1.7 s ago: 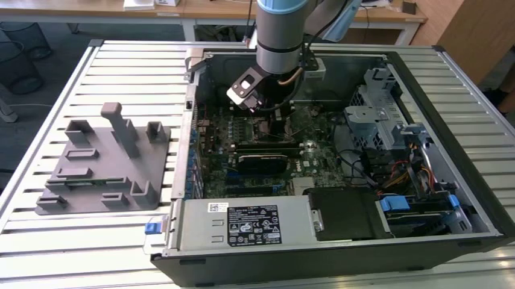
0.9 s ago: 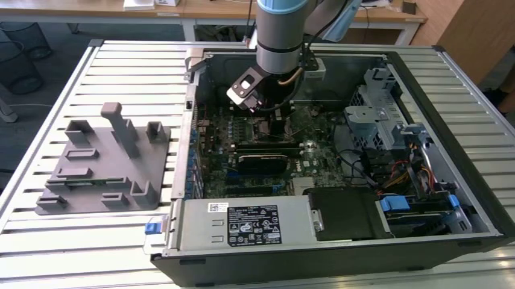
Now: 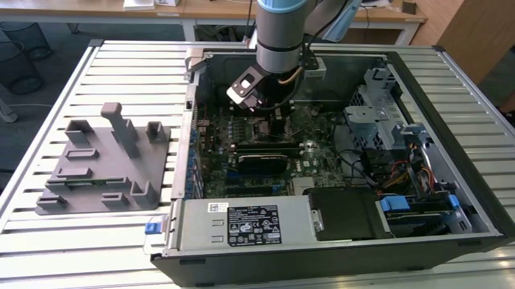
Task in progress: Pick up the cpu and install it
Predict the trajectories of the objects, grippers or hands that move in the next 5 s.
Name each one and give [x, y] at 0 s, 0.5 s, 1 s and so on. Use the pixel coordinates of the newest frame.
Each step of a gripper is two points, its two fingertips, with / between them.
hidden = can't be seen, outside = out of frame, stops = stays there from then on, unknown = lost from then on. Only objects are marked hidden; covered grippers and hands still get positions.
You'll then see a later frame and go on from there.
gripper: [272, 142]/[269, 126] [272, 141]/[270, 124] [272, 137]/[270, 127] [271, 134]/[271, 130] [271, 132]/[271, 131] [271, 131]/[271, 131] stops

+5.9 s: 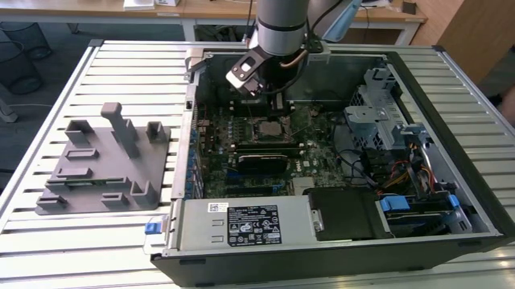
gripper: [272, 125]/[272, 125] [272, 123]/[272, 123] [272, 122]/[272, 121] [272, 120]/[272, 120] [272, 119]/[272, 119] [273, 118]/[273, 118] [273, 117]/[273, 117] [274, 117]/[274, 117] [277, 117]/[277, 117] stops

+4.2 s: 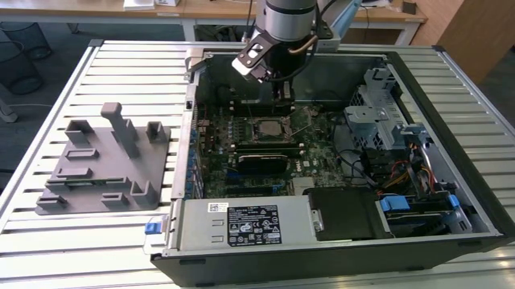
gripper: [278, 117]/[278, 116] [278, 114]/[278, 113] [278, 115]/[278, 115] [280, 117]/[279, 117] [285, 117]/[285, 116] [289, 117]/[289, 117] [289, 120]/[289, 120] [294, 120]/[294, 119] [298, 119]/[298, 119] [299, 118]/[299, 118] [305, 117]/[305, 117]

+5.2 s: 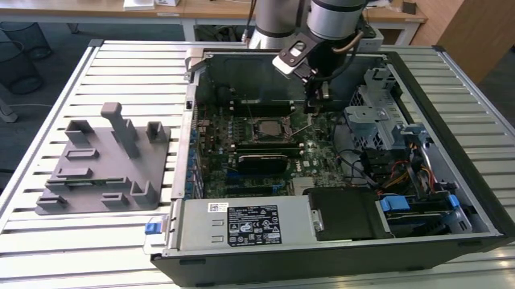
metal CPU socket retention frame: [299, 120] [299, 120] [299, 120] [299, 120] [299, 120] [299, 120] [299, 120] [298, 119] [294, 118] [291, 117] [288, 116]
gripper: [307, 117]/[307, 117] [313, 116]/[313, 116] [316, 116]/[316, 116] [318, 116]/[318, 116] [319, 117]/[319, 117] [318, 119]/[318, 119] [317, 121]/[317, 121] [311, 121]/[311, 121] [304, 121]/[304, 121] [299, 122]/[299, 121] [295, 122]/[295, 122]

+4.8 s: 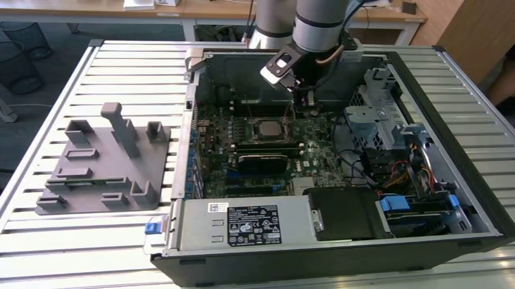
metal CPU socket retention frame: [289, 116] [287, 116] [284, 116] [282, 116] [280, 119] [277, 121] [274, 123] [271, 125] stops
gripper: [297, 122]/[297, 121] [293, 122]/[293, 122] [292, 122]/[292, 122] [286, 124]/[286, 124] [277, 126]/[277, 126] [268, 128]/[268, 128] [263, 129]/[263, 128] [260, 130]/[259, 130] [258, 132]/[258, 132] stops

